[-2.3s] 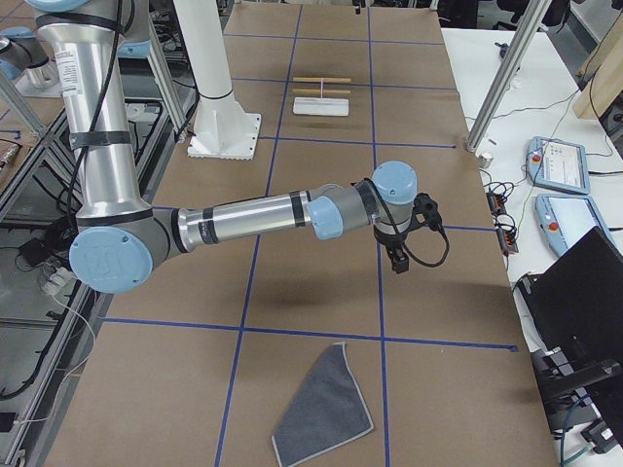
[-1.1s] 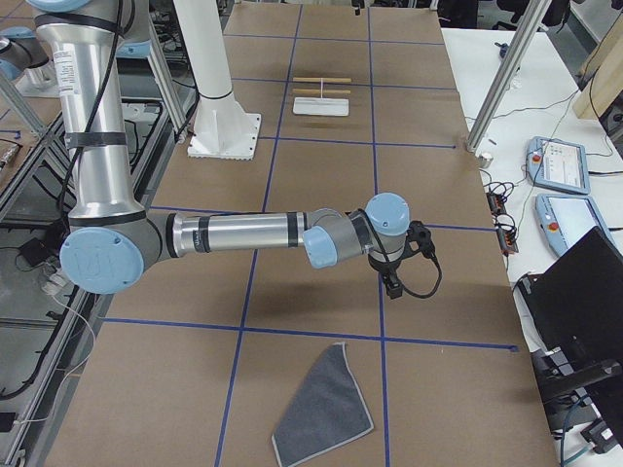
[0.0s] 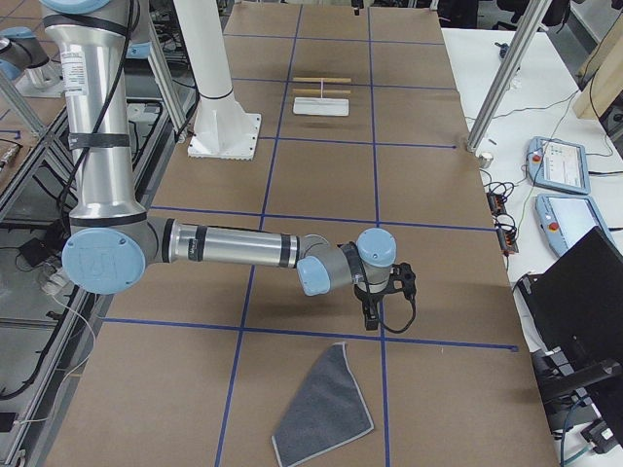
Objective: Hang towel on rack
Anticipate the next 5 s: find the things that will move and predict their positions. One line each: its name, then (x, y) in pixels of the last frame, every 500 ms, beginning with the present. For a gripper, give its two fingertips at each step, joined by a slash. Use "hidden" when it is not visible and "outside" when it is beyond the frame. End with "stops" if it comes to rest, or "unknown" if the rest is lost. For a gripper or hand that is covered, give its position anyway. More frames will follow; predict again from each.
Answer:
grey and blue towel: (324, 408) (324, 408) (324, 408) (324, 408) (324, 408) (324, 407) (326, 402) (345, 323) (366, 238) (376, 172) (374, 126)
robot's left gripper: (360, 10)/(355, 16) (360, 10)/(356, 16) (360, 10)/(356, 16) (360, 10)/(357, 16) (360, 10)/(357, 16) (360, 10)/(357, 16) (361, 10)/(357, 16) (366, 13)/(366, 18) (372, 20)/(374, 24) (380, 34)/(386, 34) (369, 53)/(381, 50)
robot's right gripper: (364, 300)/(366, 330) (358, 314)/(356, 344) (354, 316)/(353, 344) (350, 324)/(349, 348) (345, 332)/(344, 351) (344, 336)/(343, 350) (347, 339)/(347, 339) (369, 278)/(369, 278) (381, 177)/(381, 178) (377, 109)/(377, 110) (380, 76)/(380, 76)

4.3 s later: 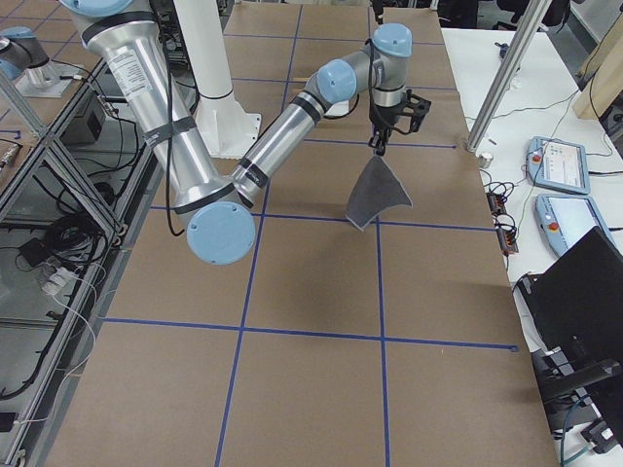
grey and blue towel: (377, 193) (375, 147) (373, 104) (373, 96) (374, 88) (376, 84) (379, 82) (380, 82) (380, 82) (378, 82) (375, 82)
robot's left gripper: (379, 25)/(383, 27) (375, 46)/(384, 45) (359, 59)/(375, 56) (352, 68)/(373, 63) (349, 80)/(371, 73) (347, 83)/(370, 76) (349, 83)/(371, 75) (353, 82)/(375, 73) (354, 85)/(376, 75) (352, 90)/(373, 79) (354, 90)/(374, 80)
robot's right gripper: (379, 137)/(379, 137) (376, 88)/(376, 88) (384, 65)/(383, 66) (387, 53)/(387, 53) (387, 46)/(386, 46) (389, 41)/(389, 41) (393, 38)/(393, 38) (392, 39)/(392, 39) stops

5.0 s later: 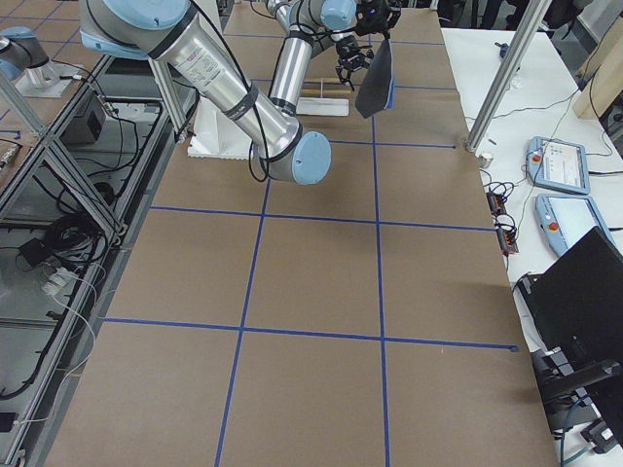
grey and blue towel: (375, 82) (373, 88) (370, 95) (368, 102) (360, 101) (351, 101) (339, 99) (325, 96) hidden hidden hidden
robot's left gripper: (353, 90)/(374, 80) (361, 89)/(372, 84) (366, 87)/(366, 86) (363, 82)/(363, 82) (356, 78)/(356, 77) (347, 79)/(347, 79) (335, 78)/(335, 78) (324, 68)/(323, 68) (322, 60)/(322, 60) (323, 54)/(323, 54) (324, 55)/(324, 55)
robot's right gripper: (387, 38)/(387, 38) (386, 38)/(386, 38) (384, 42)/(383, 42) (381, 59)/(376, 61) (389, 65)/(366, 78) (390, 73)/(367, 90) (391, 79)/(369, 98) (392, 84)/(370, 103) (392, 85)/(371, 105) (398, 94)/(376, 114) (399, 96)/(378, 116)

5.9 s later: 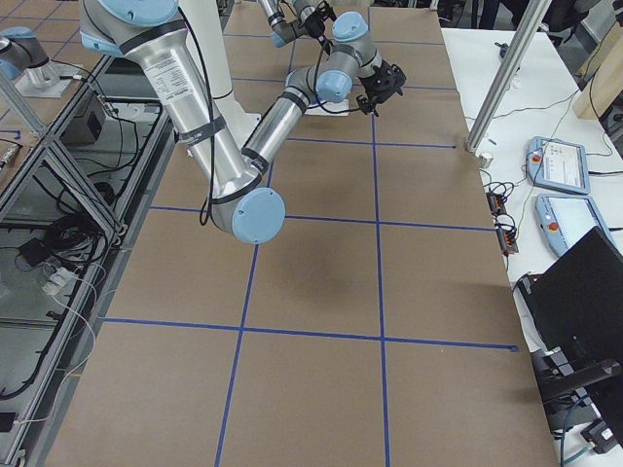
robot's left gripper: (331, 58)/(325, 48) (336, 54)/(329, 44) (348, 47)/(343, 39) (374, 20)/(372, 18) outside/(381, 5) outside outside outside outside/(357, 1) outside/(354, 3) outside/(352, 3)
robot's right gripper: (399, 96)/(378, 115) (400, 95)/(378, 115) (402, 98)/(380, 117) (404, 115)/(384, 136) (401, 148)/(388, 171) (397, 187)/(391, 212) (378, 230)/(378, 260) (366, 251)/(368, 282) (351, 265)/(355, 297) (351, 259)/(356, 290) (359, 249)/(366, 279)

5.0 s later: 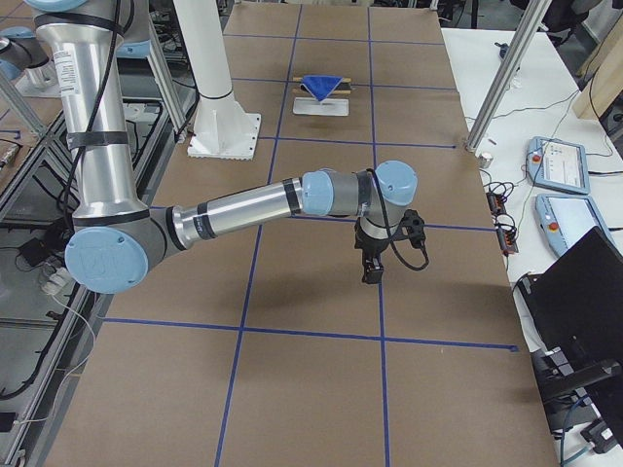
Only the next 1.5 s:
robot's right gripper: (359, 249)/(366, 280) (363, 247)/(371, 277) (365, 244)/(374, 274) (368, 242)/(377, 273)

